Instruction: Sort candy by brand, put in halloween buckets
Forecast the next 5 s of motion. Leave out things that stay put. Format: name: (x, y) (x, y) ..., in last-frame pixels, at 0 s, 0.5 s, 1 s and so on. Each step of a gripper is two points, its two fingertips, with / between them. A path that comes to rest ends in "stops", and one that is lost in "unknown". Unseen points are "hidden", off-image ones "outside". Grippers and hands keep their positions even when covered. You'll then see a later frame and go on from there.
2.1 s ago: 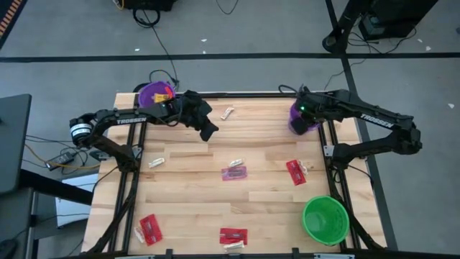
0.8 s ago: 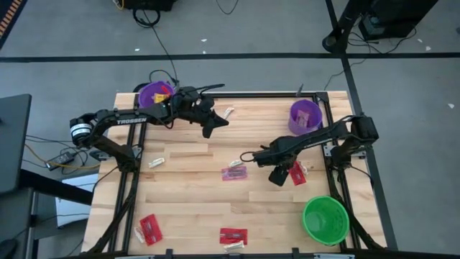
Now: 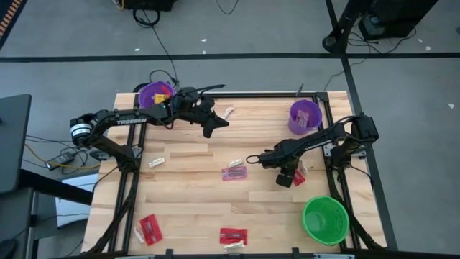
red candy packet: (295, 173) (271, 166) (285, 146) (299, 125) hidden hidden hidden hidden (304, 117) stops
robot's left gripper: (229, 124)/(229, 125) (229, 123)/(229, 123) (228, 122)/(228, 122) (227, 118)/(227, 119) (226, 116)/(227, 117) (214, 132)/(215, 134) (202, 141)/(202, 141) (172, 178)/(173, 178) (163, 216)/(162, 218) (153, 223)/(149, 231) (155, 221)/(147, 230)
robot's right gripper: (290, 173)/(291, 170) (269, 164)/(269, 164) (280, 126)/(280, 125) (301, 105)/(301, 105) (304, 107)/(309, 104) (268, 116)/(272, 113) (261, 122)/(264, 118) (253, 143)/(254, 139) (256, 147)/(257, 143) (257, 147)/(259, 143) (257, 152)/(259, 149)

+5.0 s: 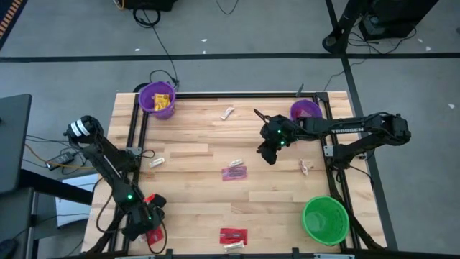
red candy packet: (152, 229) (172, 206) (193, 182) (213, 159) (221, 132) (226, 127) (227, 120) (227, 125) stops
robot's left gripper: (155, 221)/(147, 230) (168, 214)/(165, 219) (191, 195)/(191, 197) (212, 160)/(212, 162) (219, 134)/(220, 135) (228, 131)/(229, 132) (226, 123)/(228, 125) (227, 115)/(229, 118) (222, 116)/(225, 118) (212, 113)/(214, 116) (210, 112)/(213, 114)
robot's right gripper: (257, 152)/(259, 149) (257, 156)/(258, 153) (254, 153)/(256, 150) (241, 146)/(242, 143) (227, 142)/(229, 138) (229, 123)/(230, 123) (238, 116)/(238, 116) (240, 114)/(242, 112) (233, 128)/(238, 122) (230, 130)/(234, 123) (235, 128)/(237, 124)

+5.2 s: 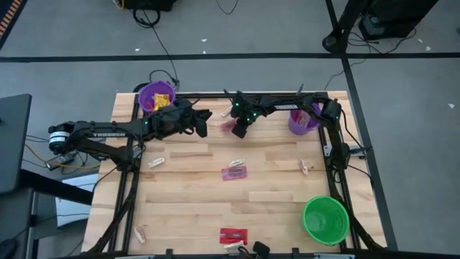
red candy packet: (231, 126) (237, 118) (255, 112) (276, 111) (286, 113) (296, 114) hidden hidden hidden hidden (303, 117)
pinkish red candy packet: (234, 173) (234, 173) (234, 173) (234, 173) (234, 173) (234, 173) (234, 174) (235, 174) (237, 169) (240, 165) (240, 143)
robot's left gripper: (210, 111)/(212, 113) (208, 115)/(211, 117) (210, 116)/(213, 119) (217, 129)/(219, 132) (223, 136)/(225, 140) (231, 143)/(233, 151) (232, 161)/(232, 168) (226, 169)/(226, 178) (227, 171)/(227, 174) (234, 166)/(234, 166) (242, 142)/(242, 142)
robot's right gripper: (239, 126)/(239, 126) (244, 120)/(244, 120) (264, 112)/(264, 112) (291, 114)/(291, 114) (311, 119)/(313, 118) (306, 118)/(312, 114) (297, 114)/(304, 110) (289, 120)/(295, 115) (282, 128)/(288, 123) (275, 135)/(280, 129) (251, 142)/(253, 134)

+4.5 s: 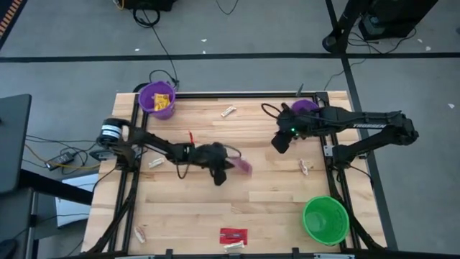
pinkish red candy packet: (240, 165) (240, 143) (245, 134) (253, 130) (261, 127) (269, 124) (296, 123) (305, 121) hidden hidden hidden
robot's left gripper: (234, 166)/(234, 166) (242, 142)/(242, 142) (247, 135)/(247, 135) (246, 134)/(246, 134) (246, 137)/(246, 138) (243, 136)/(243, 138) (242, 136)/(243, 138) (242, 133)/(243, 136) (231, 141)/(233, 143) (217, 141)/(218, 145) (227, 161)/(228, 165)
robot's right gripper: (275, 135)/(280, 129) (251, 142)/(253, 134) (246, 139)/(249, 130) (246, 136)/(247, 131) (246, 134)/(246, 134) (263, 124)/(264, 123) (297, 109)/(297, 109) (302, 109)/(306, 106) (288, 121)/(295, 116) (259, 138)/(264, 133) (249, 156)/(249, 149)

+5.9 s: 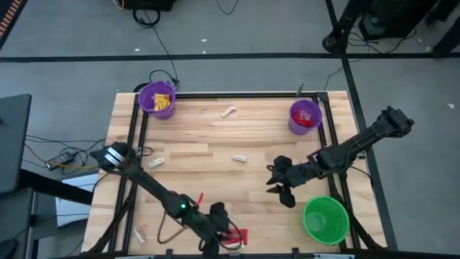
red candy packet: (234, 236) (234, 236) (234, 236) (235, 234) (240, 221) (245, 209) (250, 202) (254, 203) (255, 203) (259, 187) (269, 160)
robot's left gripper: (231, 234)/(230, 240) (227, 226)/(226, 239) (227, 228)/(226, 238) (227, 230)/(225, 240) (226, 230)/(227, 230) (238, 213)/(238, 213) (241, 204)/(241, 204) (246, 205)/(246, 205) (248, 204)/(249, 205) (245, 197)/(247, 201) (239, 202)/(241, 205)
robot's right gripper: (267, 191)/(267, 184) (269, 197)/(269, 189) (266, 190)/(267, 182) (266, 190)/(267, 182) (265, 187)/(266, 180) (263, 193)/(263, 186) (262, 199)/(262, 192) (262, 198)/(262, 192) (263, 200)/(263, 200) (264, 181)/(264, 181) (272, 162)/(272, 162)

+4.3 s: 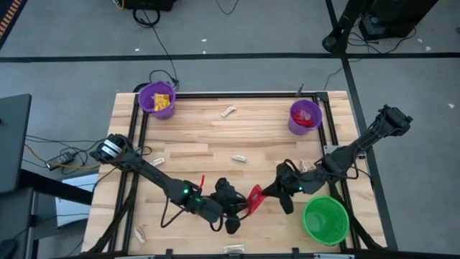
red candy packet: (254, 200) (267, 168) (271, 149) (275, 128) (285, 112) (299, 114) (299, 113) (300, 116) stops
robot's left gripper: (248, 201)/(249, 205) (240, 201)/(242, 204) (240, 201)/(242, 204) (252, 189)/(253, 191) (253, 167)/(253, 168) (240, 140)/(240, 141) (225, 124)/(225, 125) (219, 128)/(219, 128) (219, 139)/(219, 140) (226, 117)/(228, 122) (227, 114)/(230, 118)
robot's right gripper: (262, 192)/(262, 192) (270, 169)/(270, 169) (275, 150)/(275, 150) (280, 129)/(280, 129) (287, 111)/(287, 111) (302, 111)/(302, 111) (302, 110)/(302, 110) (311, 113)/(311, 113) (307, 116)/(312, 115) (303, 110)/(309, 109) (301, 112)/(306, 111)

